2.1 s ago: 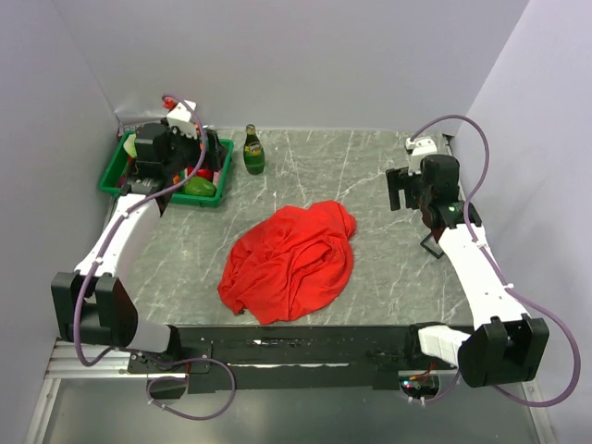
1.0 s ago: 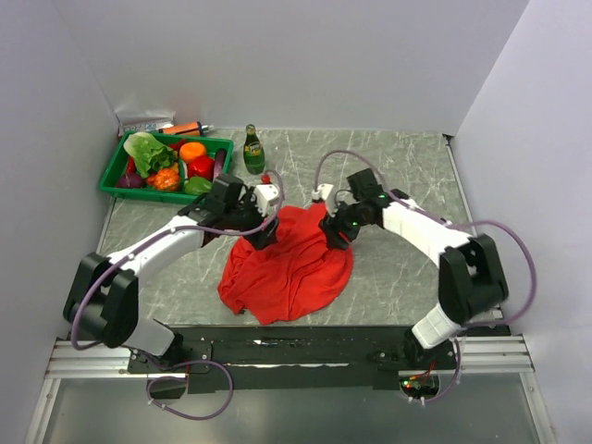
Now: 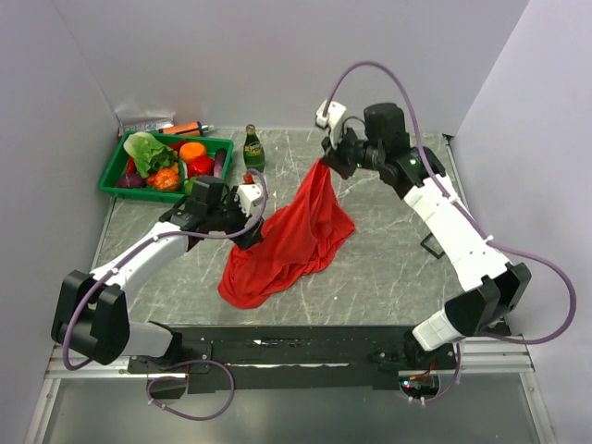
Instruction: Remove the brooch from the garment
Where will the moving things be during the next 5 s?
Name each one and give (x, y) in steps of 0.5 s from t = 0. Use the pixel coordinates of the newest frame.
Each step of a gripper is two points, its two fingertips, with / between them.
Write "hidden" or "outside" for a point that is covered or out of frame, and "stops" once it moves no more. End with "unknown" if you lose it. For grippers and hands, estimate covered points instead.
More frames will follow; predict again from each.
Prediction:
red garment: (290, 242) (289, 241) (288, 248) (288, 247) (288, 247) (288, 247) (286, 244) (284, 211) (283, 166) (291, 213) (292, 223)
small leaf-shaped brooch: hidden hidden (292, 259) (292, 259) (292, 259) (292, 259) (292, 259) (278, 219) (257, 158) hidden hidden
robot's left gripper: (249, 219)/(262, 238) (263, 207)/(276, 228) (310, 225)/(318, 240) (307, 232)/(314, 242) (308, 238)/(309, 240) (307, 242)/(309, 245) (291, 222)/(291, 222) (221, 161)/(221, 161) (154, 86)/(154, 86) (174, 173)/(174, 173) (182, 185)/(182, 185)
robot's right gripper: (321, 161)/(321, 161) (296, 157)/(305, 149) (348, 157)/(364, 150) (353, 177)/(368, 172) (348, 192)/(360, 187) (345, 204)/(357, 198) (338, 223)/(348, 214) (351, 196)/(351, 196) (388, 122)/(388, 122) (367, 218)/(372, 209) (387, 259)/(389, 249)

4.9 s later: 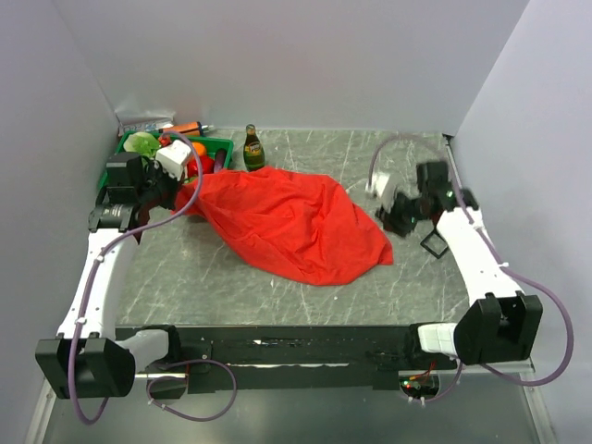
red garment: (292, 223) (291, 223) (290, 223) (292, 214) (298, 189) (321, 137) (313, 178) (324, 247) (311, 242) (308, 238) (309, 237)
small leaf-shaped brooch: hidden hidden hidden hidden hidden (275, 155) (248, 205) (248, 287) (259, 257) (265, 240) (266, 237)
robot's left gripper: (181, 185)/(181, 185) (183, 186)/(183, 186) (183, 185)/(183, 185) (184, 183)/(184, 183) (171, 118)/(171, 118) (146, 40)/(146, 40) (101, 62)/(101, 62) (118, 81)/(118, 81) (186, 144)/(186, 144) (186, 136)/(194, 139) (198, 142)/(211, 152)
robot's right gripper: (384, 230)/(389, 219) (388, 262)/(388, 253) (389, 263)/(389, 256) (385, 261)/(385, 261) (450, 132)/(450, 132) (529, 60)/(529, 60) (565, 94)/(565, 94) (552, 87)/(552, 87) (428, 145)/(428, 145) (409, 144)/(420, 139) (398, 158)/(415, 146)

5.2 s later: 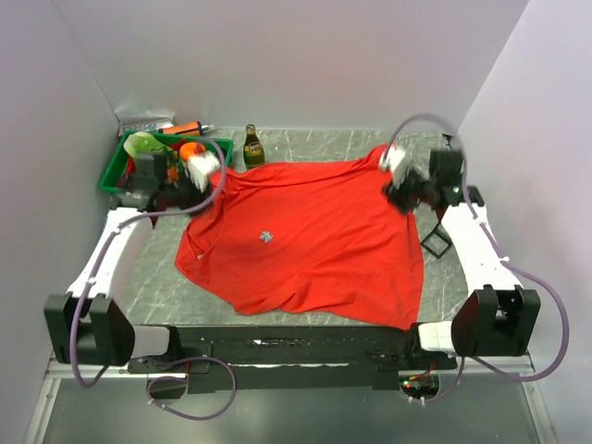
small leaf-shaped brooch: (266, 237) (266, 237) (267, 240) (269, 244) (270, 248) (271, 250) (271, 252) stops
robot's left gripper: (207, 197)/(213, 204) (210, 268)/(212, 270) (206, 286)/(206, 287) (214, 253)/(216, 256) (194, 276)/(195, 278) (186, 292)/(187, 295) (236, 215)/(240, 220) (260, 238)/(265, 240) (265, 252)/(270, 253) (267, 252)/(271, 252) (271, 252)/(271, 252)
robot's right gripper: (389, 202)/(399, 188) (391, 275)/(395, 264) (400, 277)/(402, 270) (395, 262)/(398, 251) (395, 251)/(398, 243) (402, 267)/(404, 259) (364, 200)/(372, 190) (335, 209)/(343, 200) stops

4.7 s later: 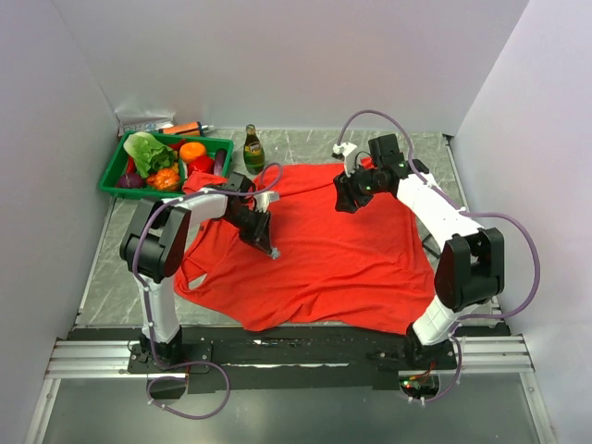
robot's left gripper: (269, 252)/(271, 252) (270, 253)/(270, 253) (266, 256)/(266, 256) (266, 256)/(266, 256) (265, 259)/(265, 259) (264, 257)/(264, 257) (263, 256)/(263, 256) (256, 250)/(259, 250) (252, 239)/(261, 248) (272, 235)/(277, 250) (275, 237)/(280, 250)
robot's right gripper: (336, 209)/(344, 201) (315, 216)/(321, 208) (284, 248)/(286, 242) (275, 256)/(276, 252) (270, 254)/(271, 251) (268, 253)/(269, 252) (267, 254)/(267, 252) (268, 252)/(268, 252) (277, 240)/(277, 240) stops

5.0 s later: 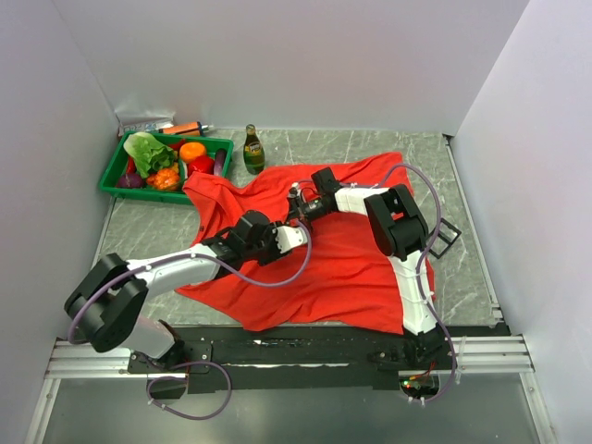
small leaf-shaped brooch: hidden hidden hidden (273, 244) (274, 242) hidden hidden (285, 245) stops
robot's left gripper: (275, 239)/(279, 250) (277, 241)/(277, 241) (269, 248)/(269, 248) (271, 242)/(271, 242) (275, 236)/(275, 236) (277, 238)/(277, 238) (280, 239)/(280, 239) stops
robot's right gripper: (277, 238)/(277, 238) (278, 238)/(278, 238) (296, 224)/(298, 227) (285, 238)/(288, 235) (282, 258)/(286, 255) (275, 262)/(280, 259) (285, 252)/(289, 249) (294, 236)/(297, 226) (286, 248)/(288, 237) (286, 249)/(287, 240) (285, 251)/(285, 245)

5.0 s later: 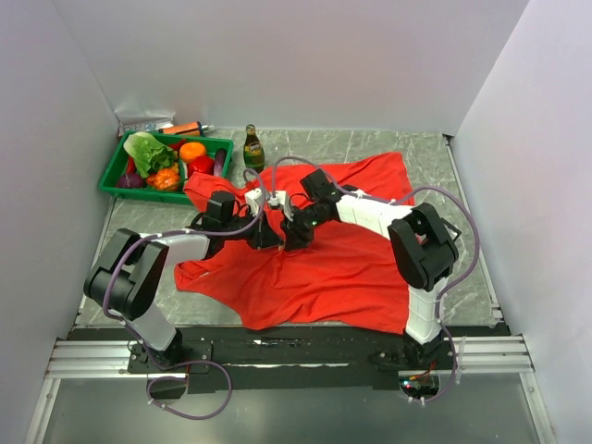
robot's right gripper: (285, 251)/(285, 245) (286, 250)/(286, 248) (284, 249)/(286, 243) (304, 248)/(306, 237) (299, 250)/(301, 239) (286, 251)/(286, 241) (282, 251)/(282, 245) (284, 251)/(284, 245) (284, 246)/(284, 245) (285, 247)/(286, 239) (298, 239)/(300, 231)

